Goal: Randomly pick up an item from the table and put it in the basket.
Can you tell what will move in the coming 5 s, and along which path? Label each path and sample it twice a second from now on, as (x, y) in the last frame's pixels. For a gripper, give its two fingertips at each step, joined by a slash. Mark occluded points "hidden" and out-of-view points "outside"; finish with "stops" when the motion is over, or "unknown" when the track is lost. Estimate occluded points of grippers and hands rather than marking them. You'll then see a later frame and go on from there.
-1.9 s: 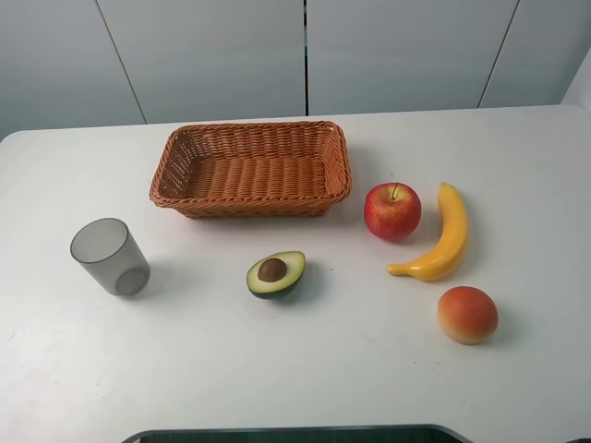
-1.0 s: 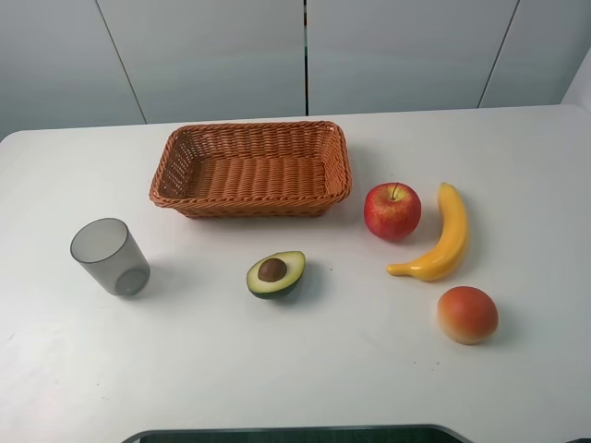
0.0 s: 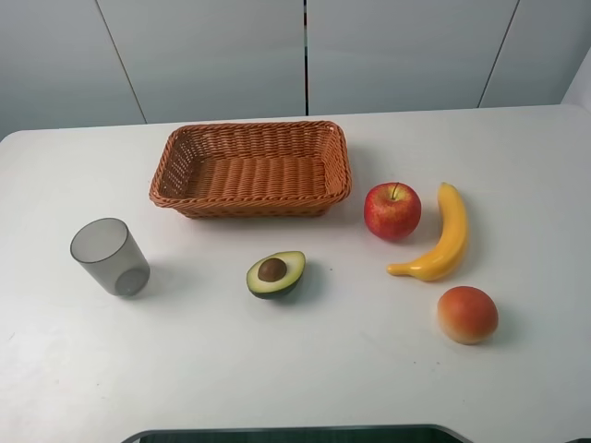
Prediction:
black robot gripper: outside outside (380, 292)/(424, 242) (273, 304)/(346, 260) (212, 283)/(296, 262) (217, 274)/(298, 262) (229, 276)/(306, 264) (236, 277)/(310, 262) (236, 280)/(309, 266) (241, 288)/(311, 272) (248, 291)/(309, 277)

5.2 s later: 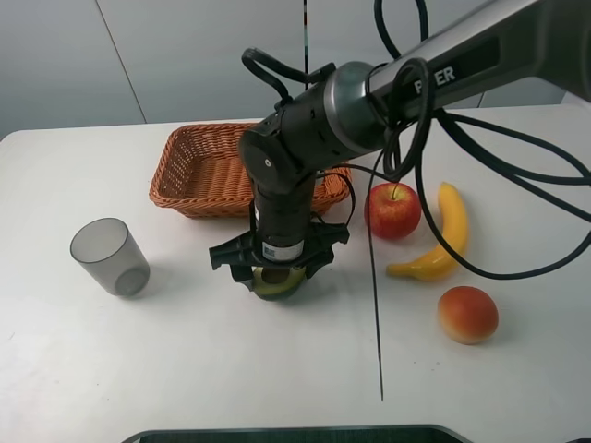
avocado half with pit: (279, 276) (275, 253) (272, 230) (272, 147) (295, 150) (293, 159) (287, 163) (298, 169) stops
black robot gripper: (251, 291)/(307, 278) (245, 267)/(305, 255) (239, 243)/(303, 233) (243, 155)/(302, 147) (271, 160)/(319, 149) (268, 167)/(320, 156) (257, 157)/(325, 144) (306, 176)/(377, 168) (446, 197)/(530, 206) outside outside

